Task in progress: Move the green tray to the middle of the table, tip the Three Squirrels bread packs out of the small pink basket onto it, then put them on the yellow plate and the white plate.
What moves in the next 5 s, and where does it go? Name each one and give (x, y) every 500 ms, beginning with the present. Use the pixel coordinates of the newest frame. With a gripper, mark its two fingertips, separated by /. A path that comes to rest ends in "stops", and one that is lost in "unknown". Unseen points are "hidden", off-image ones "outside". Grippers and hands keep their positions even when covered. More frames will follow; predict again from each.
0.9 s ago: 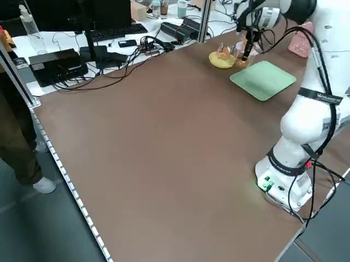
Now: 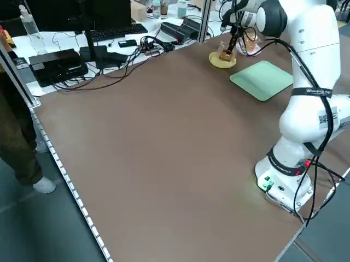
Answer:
wrapped bread pack: (227, 55) (225, 55) (222, 56) (222, 57) stops
robot's left gripper: (230, 51)/(228, 54) (225, 51)/(223, 55) (225, 51)/(224, 55) (226, 54)/(224, 58) (226, 54)/(224, 59) (226, 55)/(224, 60) stops

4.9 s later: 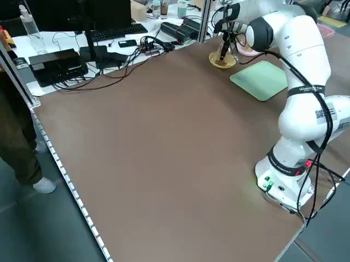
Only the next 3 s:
robot's left gripper: (225, 52)/(222, 60) (224, 55)/(222, 62) (227, 52)/(224, 58) (216, 24)/(209, 28) (204, 7)/(190, 10) outside/(194, 1) (208, 4)/(193, 7)

